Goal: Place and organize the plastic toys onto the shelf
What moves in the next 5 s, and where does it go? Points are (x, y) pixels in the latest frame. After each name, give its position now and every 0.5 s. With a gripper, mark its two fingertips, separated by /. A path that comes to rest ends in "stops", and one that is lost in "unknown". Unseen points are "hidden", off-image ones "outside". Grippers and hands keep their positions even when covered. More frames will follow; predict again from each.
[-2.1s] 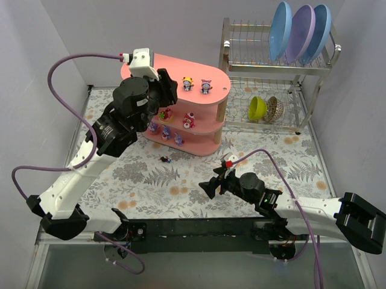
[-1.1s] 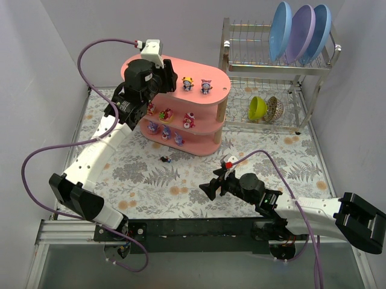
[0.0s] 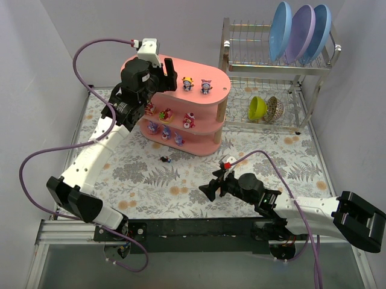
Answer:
white-hooded cat figurine: hidden (171, 80) (176, 81) (176, 81) (176, 81) (176, 81) (176, 81) (176, 81) (171, 86) (167, 89) (159, 122)
robot's left gripper: (158, 72)/(176, 73) (120, 101)/(146, 93) (132, 161)/(152, 150) (137, 107)/(160, 103) (158, 79)/(173, 76) (159, 74)/(170, 71) (164, 75)/(171, 73) (167, 77)/(172, 75) (163, 81)/(166, 80) (159, 85)/(162, 84) (155, 90)/(156, 90)
robot's right gripper: (199, 186)/(212, 173) (194, 190)/(206, 175) (190, 191)/(202, 176) (194, 191)/(205, 176) (198, 192)/(209, 177) stops

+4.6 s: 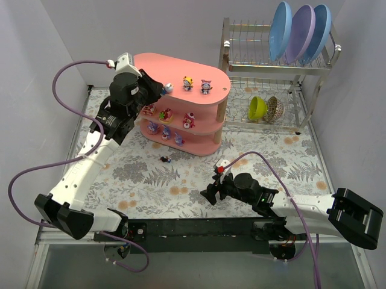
white-hooded cat figurine: (166, 90) (158, 128) (149, 160) (149, 161) (148, 162) hidden hidden hidden hidden hidden hidden
red-hooded cat figurine: (165, 160) (171, 165) (176, 169) stops
robot's left gripper: (159, 85)/(162, 84) (154, 90)/(155, 89) (137, 124)/(141, 121) (139, 162)/(156, 153) (135, 155)/(154, 157) (143, 154)/(156, 161) (145, 156)/(155, 163) (146, 158)/(154, 163) (147, 160)/(154, 164) (147, 161)/(153, 164) (144, 136)/(151, 137)

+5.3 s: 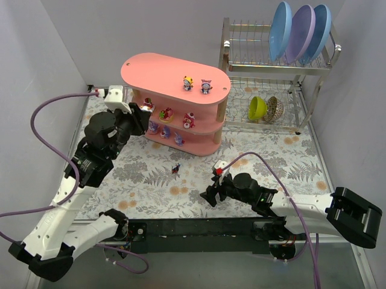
white-hooded cat figurine: (145, 112) (162, 91) (169, 82) stops
robot's left gripper: (142, 111)/(149, 112) (161, 87)/(168, 87) (167, 78)/(174, 78) (169, 79)/(176, 79) (168, 80)/(175, 80) (166, 80)/(177, 80) (158, 79)/(177, 79) (138, 111)/(161, 108) (153, 173)/(171, 162) (168, 175)/(181, 165) (172, 172)/(180, 164)

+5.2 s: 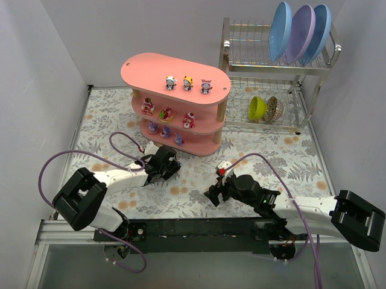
red-hooded cat figurine: hidden hidden (183, 181) hidden hidden hidden hidden (210, 178) hidden (217, 173) (214, 174)
robot's left gripper: (174, 171)/(179, 166) (171, 174)/(176, 171) (180, 184)/(185, 185) (192, 183)/(197, 188) (200, 182)/(203, 188) (203, 181)/(206, 186) (198, 174)/(209, 187) (182, 175)/(204, 172) (196, 179)/(216, 173) (197, 178)/(215, 173) (194, 167)/(211, 158)
robot's right gripper: (204, 193)/(216, 178) (204, 193)/(216, 179) (203, 190)/(215, 176) (208, 178)/(219, 170) (202, 182)/(211, 178) (205, 182)/(209, 181) (206, 181)/(208, 180) (213, 177)/(215, 175) (215, 175)/(217, 172) stops

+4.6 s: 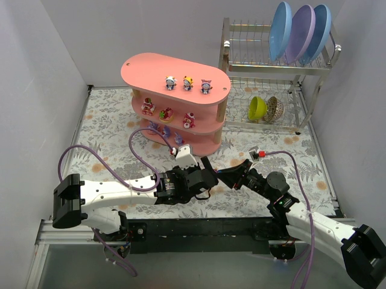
red-hooded cat figurine: (217, 173) (213, 175) (196, 172) (191, 162) (190, 161) (189, 161) (179, 155) hidden hidden hidden hidden
robot's left gripper: (197, 178)/(215, 173) (189, 160)/(205, 149) (173, 157)/(185, 142) (180, 164)/(190, 152) (186, 163)/(192, 156) (185, 162)/(190, 156) (177, 157)/(182, 152) (151, 136)/(160, 135) (141, 98)/(151, 99) (135, 67)/(145, 69) (138, 68)/(148, 71)
robot's right gripper: (216, 173)/(218, 170) (213, 174)/(216, 171) (197, 172)/(199, 168) (191, 163)/(194, 159) (189, 162)/(192, 158) (188, 162)/(192, 158) (184, 170)/(195, 158) (190, 177)/(202, 162) (197, 184)/(209, 168) (200, 184)/(212, 168) (202, 185)/(214, 168)

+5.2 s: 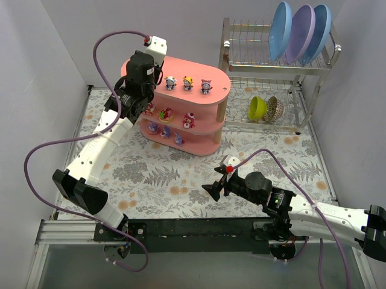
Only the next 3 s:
robot's left gripper: (139, 68)/(148, 71) (139, 68)/(149, 71) (137, 68)/(151, 72) (132, 61)/(152, 65) (110, 79)/(140, 75) (97, 140)/(121, 134) (95, 155)/(116, 145)
robot's right gripper: (202, 185)/(214, 169) (202, 185)/(214, 169) (202, 185)/(214, 169) (201, 185)/(214, 169) (205, 182)/(219, 167) (236, 157)/(258, 151) (265, 151)/(290, 152)

